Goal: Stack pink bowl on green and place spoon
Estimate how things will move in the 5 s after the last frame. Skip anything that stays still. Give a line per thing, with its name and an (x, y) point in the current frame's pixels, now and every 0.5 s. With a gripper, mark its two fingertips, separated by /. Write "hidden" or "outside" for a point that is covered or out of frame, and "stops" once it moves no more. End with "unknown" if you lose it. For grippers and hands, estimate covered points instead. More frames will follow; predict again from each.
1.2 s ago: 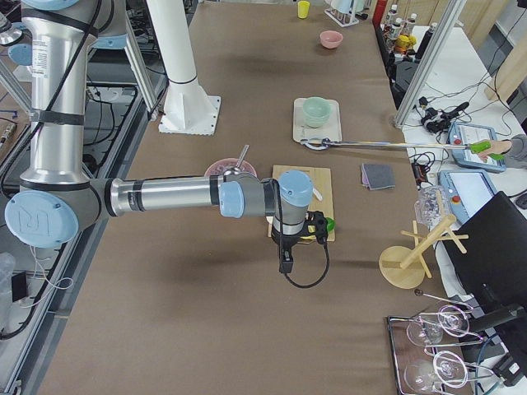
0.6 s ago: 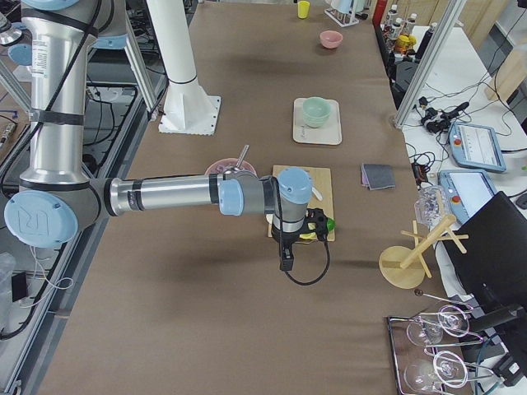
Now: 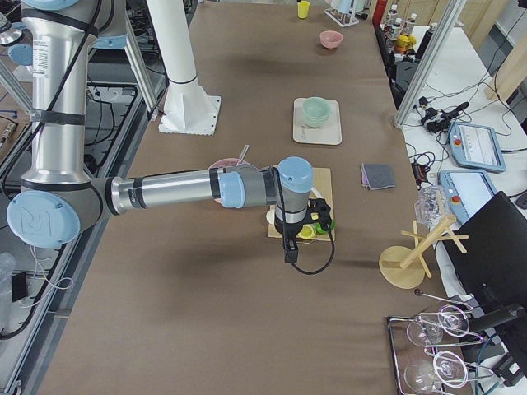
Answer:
small pink bowl: (331, 39) (331, 39) (331, 39) (331, 39) (331, 39) (331, 39) (332, 38) (332, 36) (333, 35) (331, 42) (328, 58)
robot's left gripper: outside/(295, 3) outside/(299, 3) outside/(313, 2) (330, 3)/(325, 10) (327, 19)/(323, 27) (325, 26)/(322, 34) (325, 30)/(324, 34) (324, 33)/(324, 34) (329, 30)/(329, 31) (327, 37)/(327, 37) (316, 67)/(317, 67)
robot's right gripper: (284, 231)/(290, 257) (293, 220)/(300, 245) (305, 209)/(314, 233) (316, 211)/(326, 234) (322, 218)/(329, 241) (321, 217)/(328, 240) (322, 214)/(329, 237) (322, 214)/(330, 237) (321, 214)/(329, 237) (318, 213)/(325, 236) (318, 211)/(325, 234)

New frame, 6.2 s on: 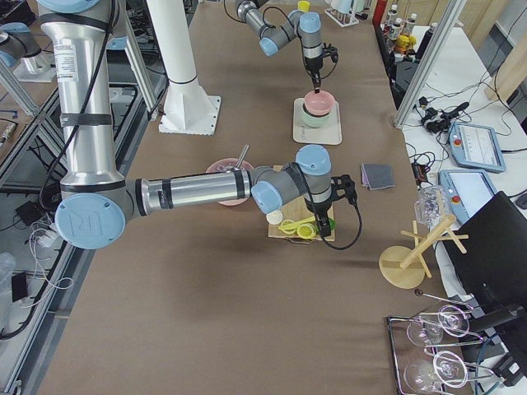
robot's left gripper: (314, 94)/(314, 94) (312, 96)/(312, 96) (311, 97)/(311, 98) (311, 99)/(311, 100) (312, 99)/(313, 101) (316, 73)/(316, 82) (320, 28)/(316, 36) outside/(316, 2) outside stops
robot's right gripper: (318, 210)/(325, 234) (318, 210)/(325, 233) (318, 210)/(325, 233) (318, 210)/(325, 233) (319, 209)/(326, 233) (321, 205)/(327, 229) (319, 186)/(321, 209) (313, 180)/(310, 199) (311, 177)/(302, 193) (316, 182)/(307, 195) (319, 187)/(313, 196)

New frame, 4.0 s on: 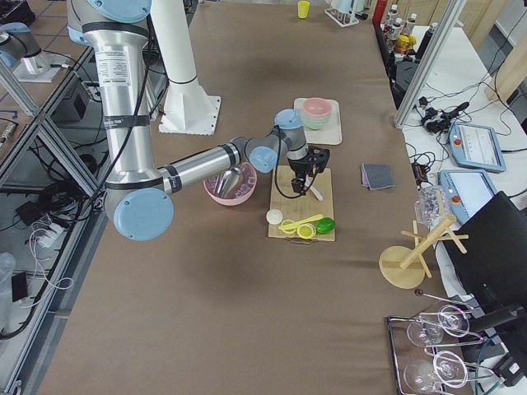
white spoon: (312, 189) (312, 189) (312, 189) (312, 184) (313, 178) (314, 161) (317, 126) (314, 112) (314, 105) (315, 104) (317, 102)
robot's right gripper: (311, 177)/(302, 193) (316, 182)/(307, 195) (319, 187)/(313, 196) (320, 188)/(315, 194) (320, 186)/(317, 189) (325, 167)/(322, 170) (326, 132)/(324, 134) (324, 108)/(322, 110) (318, 109)/(316, 111) (319, 108)/(317, 110) (325, 104)/(323, 106)

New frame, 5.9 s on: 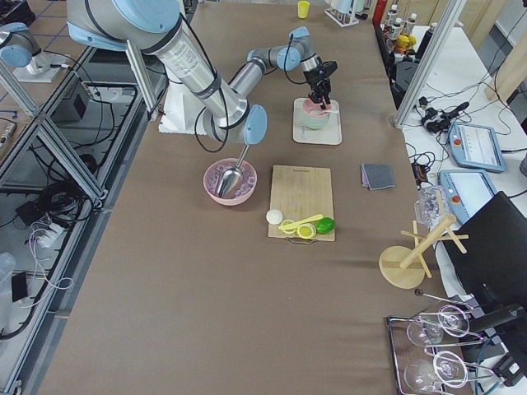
robot's right gripper: (327, 106)/(325, 109) (333, 96)/(324, 107) (340, 102)/(333, 115) (342, 125)/(341, 140) (336, 171)/(340, 192) (308, 233)/(313, 260) (269, 265)/(267, 295) (264, 269)/(261, 299) stops

